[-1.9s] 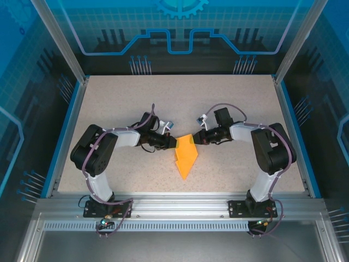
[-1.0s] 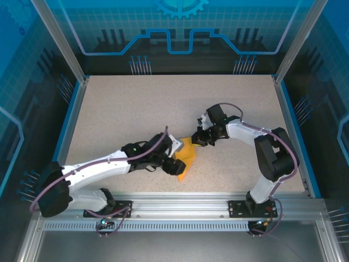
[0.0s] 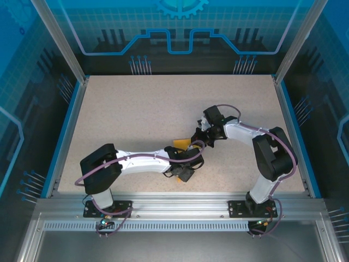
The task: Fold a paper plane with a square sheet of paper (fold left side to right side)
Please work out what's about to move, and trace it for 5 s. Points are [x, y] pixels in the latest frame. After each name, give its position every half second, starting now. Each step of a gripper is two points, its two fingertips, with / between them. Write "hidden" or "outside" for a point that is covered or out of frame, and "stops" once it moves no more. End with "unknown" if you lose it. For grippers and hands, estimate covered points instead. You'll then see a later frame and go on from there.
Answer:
orange folded paper: [184, 156] [183, 156] [183, 156] [182, 153] [181, 150] [181, 150] [180, 150] stops
robot's left gripper: [178, 167]/[186, 174] [180, 169]/[183, 172] [181, 170]/[181, 170] [179, 166]/[179, 166] [180, 162]/[180, 162] [179, 161]/[179, 161] [180, 160]/[180, 160] [178, 161]/[179, 161] [178, 161]/[178, 161] [178, 161]/[178, 161] [176, 159]/[179, 157]
robot's right gripper: [191, 145]/[191, 145] [192, 146]/[192, 146] [192, 145]/[192, 145] [193, 135]/[202, 138] [194, 148]/[203, 149] [186, 150]/[195, 152] [184, 146]/[191, 148] [184, 148]/[192, 150] [182, 147]/[190, 148] stops

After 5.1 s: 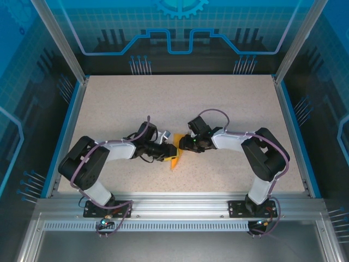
robot's left gripper: [175, 157]/[179, 155] [172, 150]/[177, 147] [175, 147]/[179, 145] [177, 146]/[179, 144] [175, 144]/[177, 143] [173, 142]/[176, 140] [172, 142]/[175, 140] [171, 144]/[174, 143] [171, 144]/[174, 143] [171, 146]/[174, 144] [173, 150]/[175, 149]

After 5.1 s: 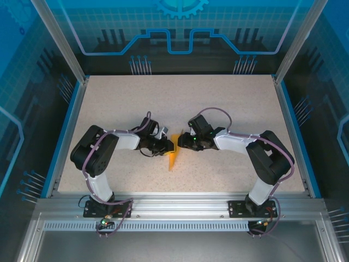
robot's left gripper: [173, 152]/[175, 151] [173, 153]/[174, 153] [172, 148]/[175, 146] [173, 160]/[180, 161] [174, 159]/[184, 163] [175, 161]/[178, 162] [178, 160]/[178, 160] stops
robot's right gripper: [179, 144]/[186, 146] [181, 147]/[187, 148] [181, 148]/[187, 150] [181, 148]/[187, 150] [182, 148]/[188, 150] [182, 148]/[188, 150] [185, 146]/[191, 147] [187, 146]/[193, 148] [183, 145]/[189, 147] [182, 148]/[188, 150] [180, 146]/[186, 148]

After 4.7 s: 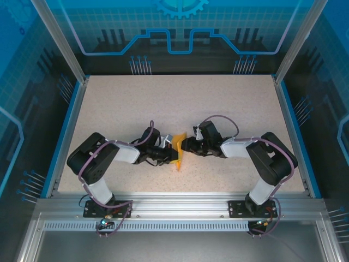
robot's left gripper: [180, 159]/[180, 159] [180, 159]/[180, 159] [180, 160]/[180, 159] [179, 160]/[181, 159] [176, 159]/[180, 156] [170, 149]/[174, 145] [173, 146]/[177, 143] [174, 146]/[177, 144] [176, 144]/[177, 144] stops

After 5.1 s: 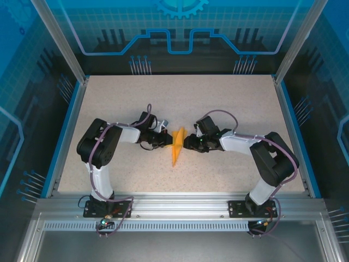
robot's right gripper: [185, 146]/[191, 147] [183, 134]/[189, 137] [179, 131]/[185, 134] [179, 134]/[185, 136] [179, 134]/[185, 136] [179, 134]/[185, 136] [179, 134]/[185, 136] [178, 133]/[184, 136] [179, 134]/[185, 137] [182, 134]/[187, 136] [183, 135]/[183, 135]

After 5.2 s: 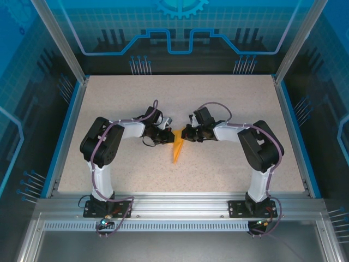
robot's left gripper: [174, 142]/[174, 142] [174, 142]/[175, 142] [174, 142]/[175, 142] [174, 142]/[175, 142] [174, 142]/[175, 142] [169, 140]/[171, 140] [177, 150]/[179, 149] [178, 155]/[181, 154] [177, 158]/[179, 157] stops

